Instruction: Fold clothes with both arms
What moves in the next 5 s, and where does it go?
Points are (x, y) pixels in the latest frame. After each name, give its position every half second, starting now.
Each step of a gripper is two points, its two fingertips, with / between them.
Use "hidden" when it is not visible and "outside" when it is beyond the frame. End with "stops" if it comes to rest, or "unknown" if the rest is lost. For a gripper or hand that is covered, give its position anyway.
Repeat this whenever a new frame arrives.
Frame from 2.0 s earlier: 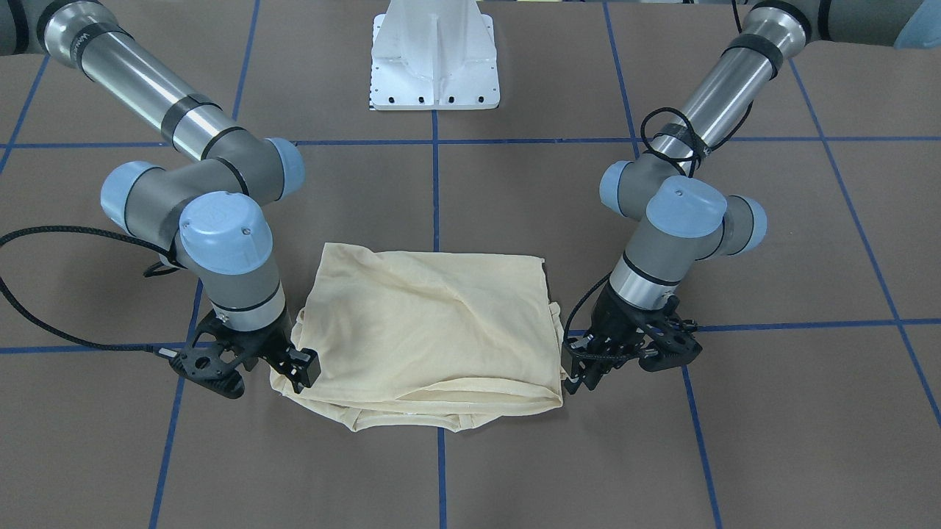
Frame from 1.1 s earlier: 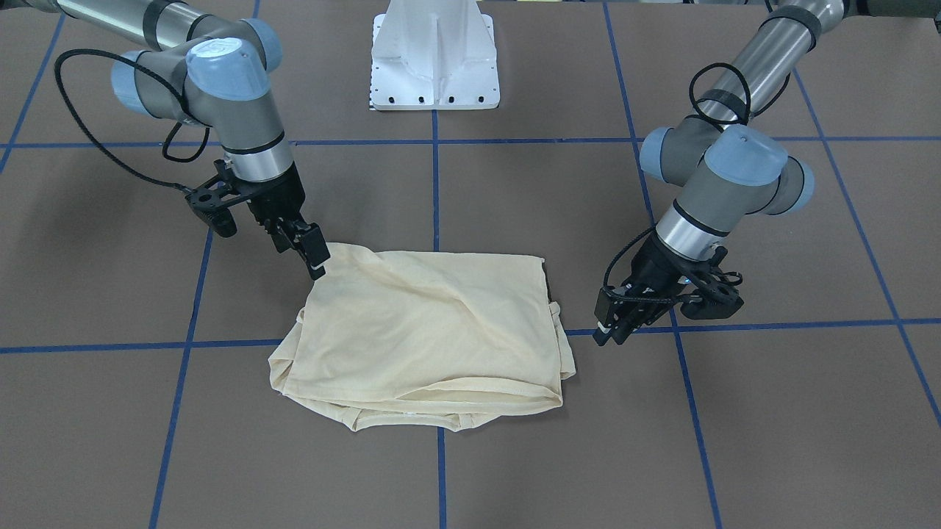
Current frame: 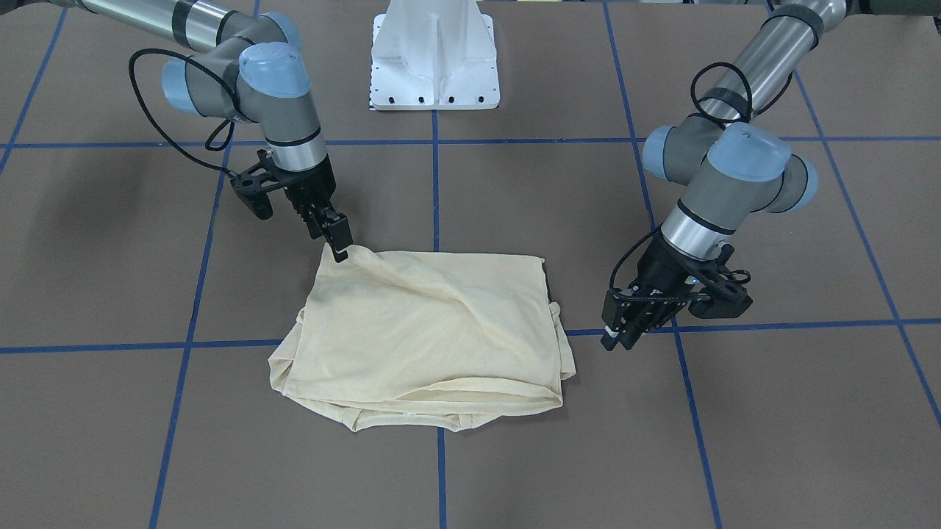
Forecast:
cream folded garment: (426, 336) (426, 336) (424, 332) (415, 314) (405, 296) (396, 271) (385, 237) (382, 226) stops
robot's left gripper: (623, 347)/(605, 348) (624, 347)/(607, 348) (627, 348)/(610, 349) (629, 349)/(611, 350) (630, 348)/(612, 349) (614, 333)/(597, 333) (571, 280)/(554, 280) (525, 218)/(505, 222) (519, 208)/(499, 214) (514, 226)/(495, 231) (513, 235)/(513, 235)
robot's right gripper: (342, 260)/(318, 237) (340, 260)/(320, 241) (339, 262)/(320, 244) (333, 256)/(328, 252) (327, 226)/(327, 225) (337, 132)/(336, 131) (351, 85)/(332, 73) (348, 100)/(315, 77) (337, 137)/(301, 113) (337, 148)/(301, 124) (339, 153)/(303, 130)

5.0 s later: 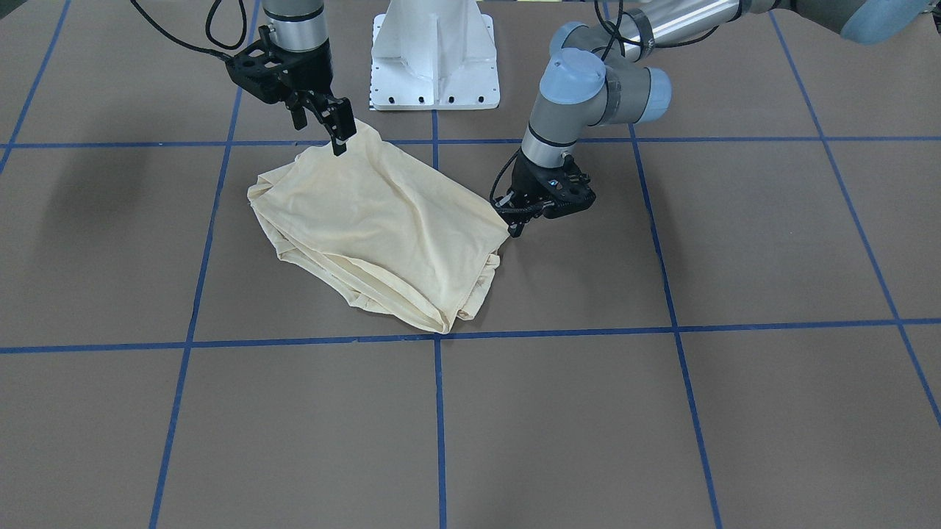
cream folded garment: (382, 226) (409, 235) (435, 244) (473, 275) (490, 289) stops
robot's left gripper: (513, 235)/(513, 235) (520, 237)/(519, 237) (570, 277)/(570, 277) (604, 375)/(604, 375) (616, 386)/(592, 386) (631, 359)/(601, 359) stops
robot's right gripper: (339, 154)/(303, 130) (342, 158)/(306, 134) (346, 157)/(310, 134) (346, 160)/(310, 137) (370, 168)/(335, 144) (408, 191)/(386, 163) (430, 200)/(411, 170) (428, 194)/(409, 165) (424, 196)/(405, 166) (423, 198)/(405, 170) (419, 193)/(411, 181)

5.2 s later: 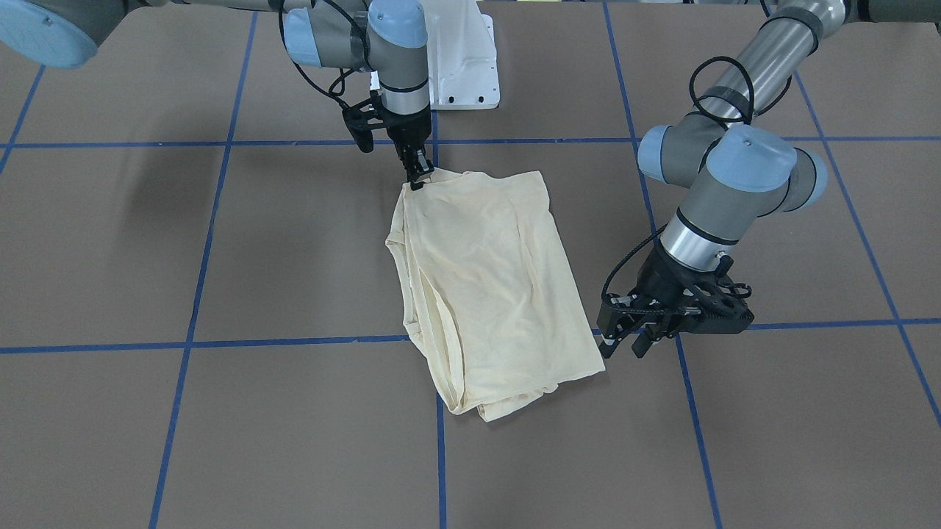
cream folded garment: (490, 289) (483, 280) (476, 269) (470, 255) (468, 252) (467, 252) (466, 251) (466, 251) (465, 239) (462, 217) (467, 226)
robot's left gripper: (634, 354)/(604, 354) (636, 344)/(606, 344) (615, 264)/(592, 268) (554, 161)/(536, 167) (534, 138)/(520, 145) (533, 138)/(519, 146) (523, 141)/(510, 149) (521, 147)/(512, 152) (515, 144)/(515, 144) (497, 94)/(496, 94) (511, 101)/(510, 101)
robot's right gripper: (417, 189)/(414, 185) (411, 184)/(410, 182) (407, 154)/(406, 153) (407, 141)/(406, 140) (405, 139)/(404, 138) (401, 139)/(400, 138) (401, 138)/(400, 137) (401, 138)/(400, 137) (401, 138)/(400, 137) (390, 122)/(389, 120) (388, 131)/(387, 129)

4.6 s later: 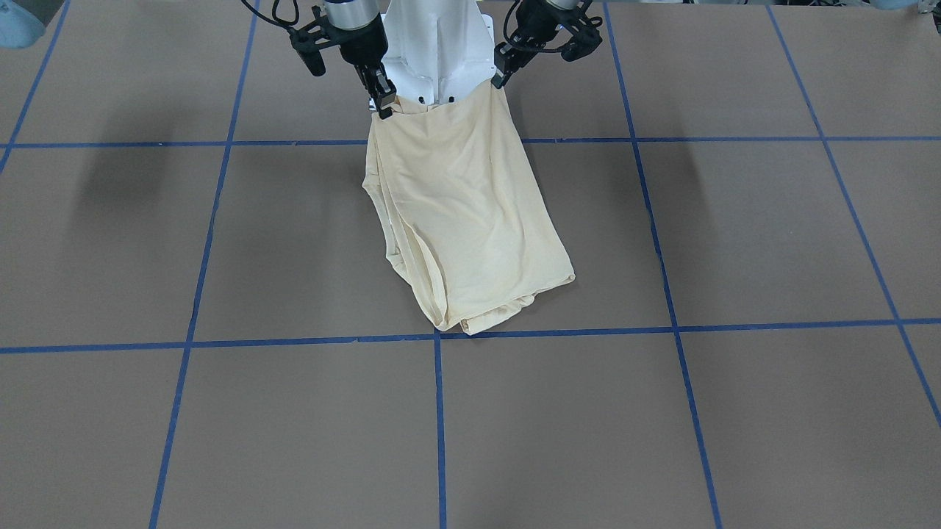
cream folded garment: (462, 213) (468, 229) (474, 245) (480, 256) (486, 264) (492, 272) stops
robot's left gripper: (496, 89)/(496, 89) (517, 108)/(516, 109) (534, 163)/(533, 163) (556, 234)/(555, 234) (577, 285)/(576, 285) (613, 314)/(598, 322) (651, 317)/(613, 330) (727, 303)/(677, 297) (878, 284)/(818, 262) outside/(903, 241) outside
robot's right gripper: (387, 118)/(386, 117) (392, 143)/(391, 142) (417, 216)/(416, 214) (437, 282)/(435, 280) (444, 321)/(440, 317) (443, 376)/(409, 346) (396, 404)/(353, 369) (204, 392)/(157, 367) (3, 349)/outside outside outside

